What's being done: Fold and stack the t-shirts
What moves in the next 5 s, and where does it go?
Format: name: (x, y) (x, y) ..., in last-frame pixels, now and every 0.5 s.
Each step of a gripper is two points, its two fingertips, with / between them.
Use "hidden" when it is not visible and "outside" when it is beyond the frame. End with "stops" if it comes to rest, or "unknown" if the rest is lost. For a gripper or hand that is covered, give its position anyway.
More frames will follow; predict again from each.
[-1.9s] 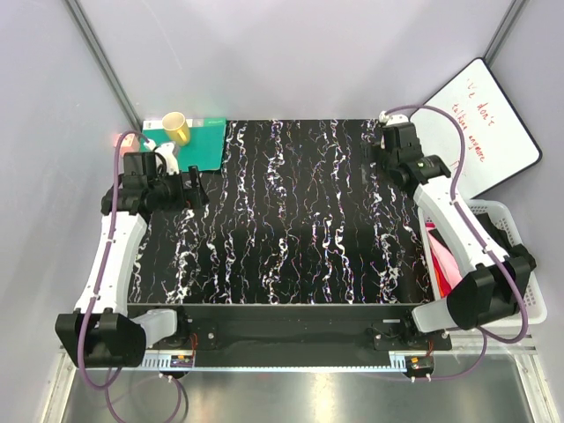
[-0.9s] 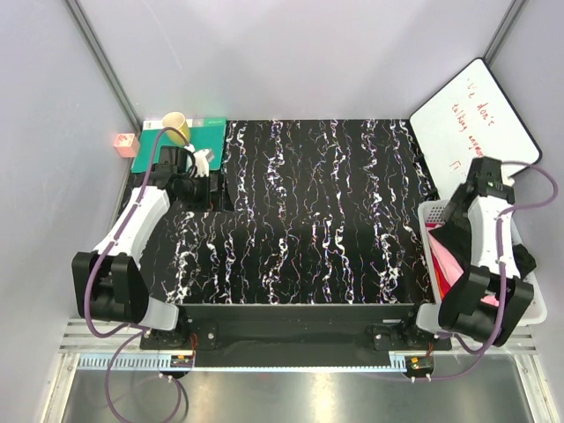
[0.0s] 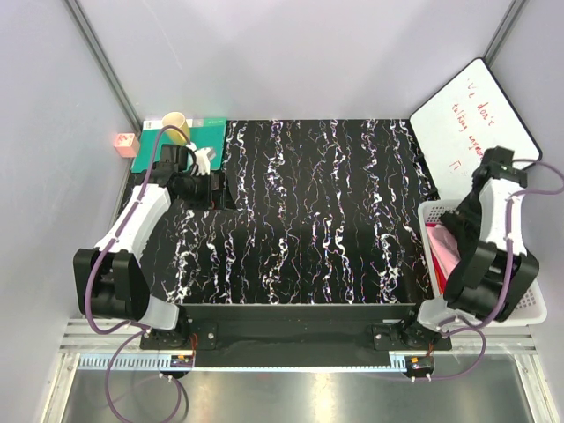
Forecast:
black t-shirt with white lettering: (483, 244) (448, 203) (375, 175) (359, 180) (375, 188) (337, 212) (337, 212) (333, 212) (327, 212) (317, 218) (306, 229)
robot's left gripper: (211, 212)/(235, 211) (204, 203)/(230, 202) (201, 196)/(228, 194) (200, 193)/(227, 191) (207, 192)/(234, 190) (211, 192)/(237, 191) (216, 195)/(242, 195) (218, 198)/(244, 198) (210, 184)/(238, 183) (205, 186)/(234, 183) (236, 205)/(257, 204)
robot's right gripper: (467, 228)/(467, 228) (475, 169)/(475, 169) (344, 162)/(344, 162) (400, 133)/(400, 133) (309, 201)/(334, 202) (337, 173)/(363, 173) (346, 191)/(369, 192) (350, 209)/(350, 209) (300, 192)/(300, 192) (262, 244)/(279, 239) (313, 210)/(338, 206)

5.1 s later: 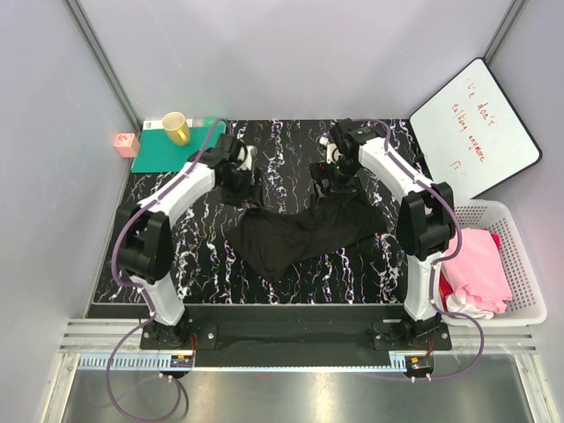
black t-shirt with white lettering: (304, 231) (304, 231) (304, 231) (308, 223) (308, 225) (296, 225) (282, 224) (269, 224) stops
robot's left gripper: (242, 209)/(262, 209) (260, 215)/(274, 216) (261, 217)/(266, 217) (255, 215)/(276, 217) (273, 222)/(273, 222) (234, 186)/(234, 186) (212, 224)/(214, 224) (212, 246)/(226, 246) (203, 256)/(233, 256) (225, 206)/(254, 208) (244, 210)/(244, 210)
robot's right gripper: (316, 208)/(341, 204) (315, 214)/(338, 210) (327, 207)/(327, 207) (341, 185)/(341, 185) (356, 249)/(356, 249) (355, 274)/(355, 274) (327, 238)/(355, 241) (301, 213)/(324, 217) (283, 192)/(304, 195) (284, 198)/(304, 202) (285, 202)/(305, 206)

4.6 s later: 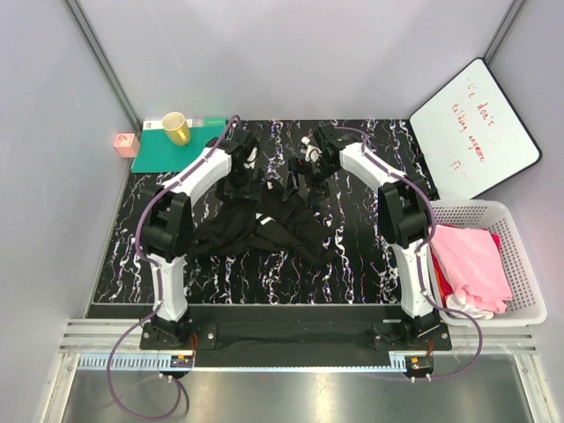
black t-shirt with white lettering: (267, 224) (267, 224) (264, 230) (258, 242) (261, 243) (276, 234) (298, 226) (305, 227) stops
robot's left gripper: (230, 206)/(254, 209) (242, 208)/(242, 208) (228, 250)/(228, 250) (217, 279)/(217, 279) (212, 288)/(212, 288) (218, 272)/(218, 272) (228, 255)/(228, 255) (220, 267)/(228, 268) (210, 240)/(240, 247) (220, 223)/(249, 227) (214, 221)/(243, 223)
robot's right gripper: (284, 201)/(305, 205) (282, 198)/(302, 201) (273, 193)/(290, 197) (279, 195)/(281, 196) (293, 192)/(293, 192) (322, 182)/(322, 182) (365, 178)/(365, 178) (402, 182)/(402, 182) (359, 158)/(379, 163) (322, 186)/(341, 190) (325, 207)/(339, 211)

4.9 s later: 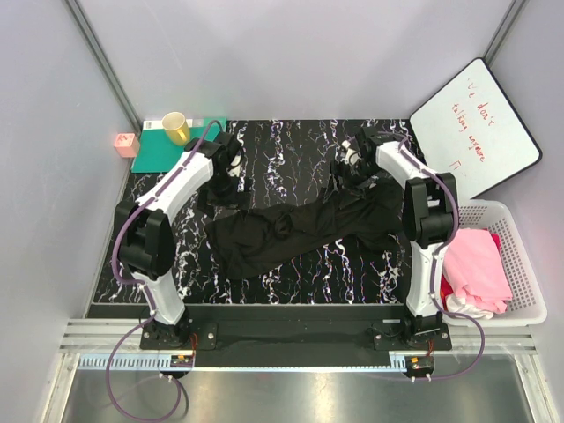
black t-shirt with white lettering: (306, 227) (306, 227) (307, 226) (308, 223) (314, 210) stops
robot's left gripper: (214, 221)/(244, 222) (212, 223)/(241, 224) (205, 230)/(235, 229) (215, 240)/(227, 240) (212, 228)/(212, 228) (210, 213)/(210, 213) stops
robot's right gripper: (324, 203)/(340, 207) (328, 213)/(333, 214) (329, 203)/(330, 203) (330, 186)/(330, 186) (337, 155)/(338, 155) (343, 153)/(365, 160) (340, 179)/(362, 188) (336, 172)/(357, 180) (342, 172)/(344, 173) (331, 165)/(351, 174) (333, 175)/(354, 184)

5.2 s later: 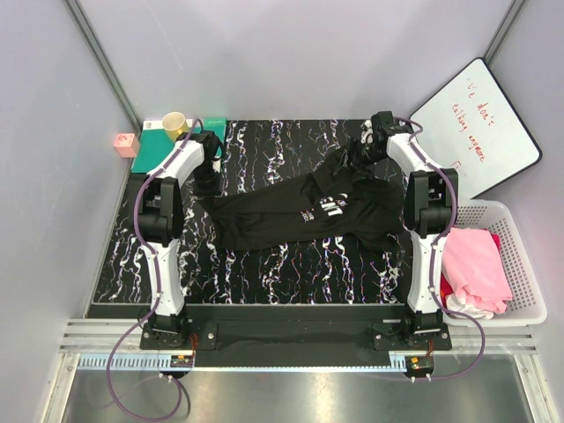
black t-shirt with white lettering: (316, 208) (316, 207) (315, 203) (311, 193) (300, 187) (288, 197) (289, 245) (291, 258) (295, 258) stops
robot's left gripper: (211, 216)/(211, 216) (210, 217)/(210, 217) (210, 205)/(210, 205) (202, 167)/(202, 167) (190, 159)/(190, 159) (153, 153)/(153, 153) (115, 167)/(115, 167) (202, 175)/(202, 175) (206, 201)/(230, 196) (200, 213)/(217, 208) (199, 221)/(210, 217)
robot's right gripper: (335, 174)/(349, 181) (335, 170)/(335, 170) (335, 145)/(335, 145) (349, 101)/(349, 101) (382, 96)/(382, 96) (408, 123)/(408, 123) (460, 158)/(460, 158) (374, 136)/(374, 136) (360, 146)/(360, 146) stops

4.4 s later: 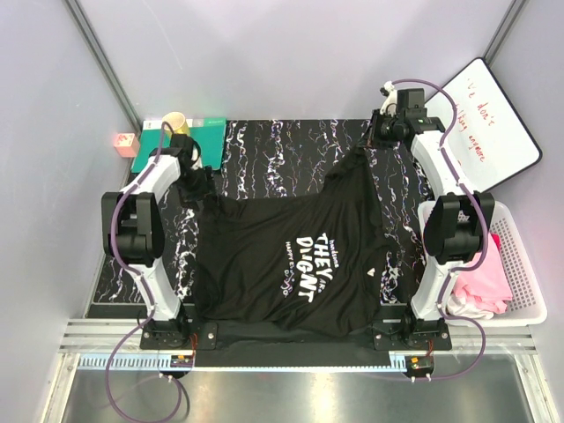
black t-shirt with white lettering: (295, 256) (295, 256) (295, 255) (295, 255) (295, 255) (295, 255) (296, 233) (299, 176) (296, 211) (287, 229) (294, 222)
robot's left gripper: (201, 212)/(218, 207) (199, 221)/(209, 217) (205, 226)/(205, 226) (201, 206)/(201, 206) (196, 213)/(207, 209) (205, 219)/(205, 219) (190, 160)/(190, 160) (162, 133)/(162, 133) (95, 143)/(95, 143) (183, 116)/(183, 116) (206, 167)/(206, 167)
robot's right gripper: (359, 144)/(359, 144) (358, 144)/(358, 144) (357, 139)/(357, 139) (357, 139)/(357, 139) (358, 139)/(358, 139) (358, 139)/(358, 139) (363, 127)/(363, 127) (414, 89)/(414, 89) (493, 134)/(493, 134) (394, 72)/(394, 72) (358, 119)/(358, 119)

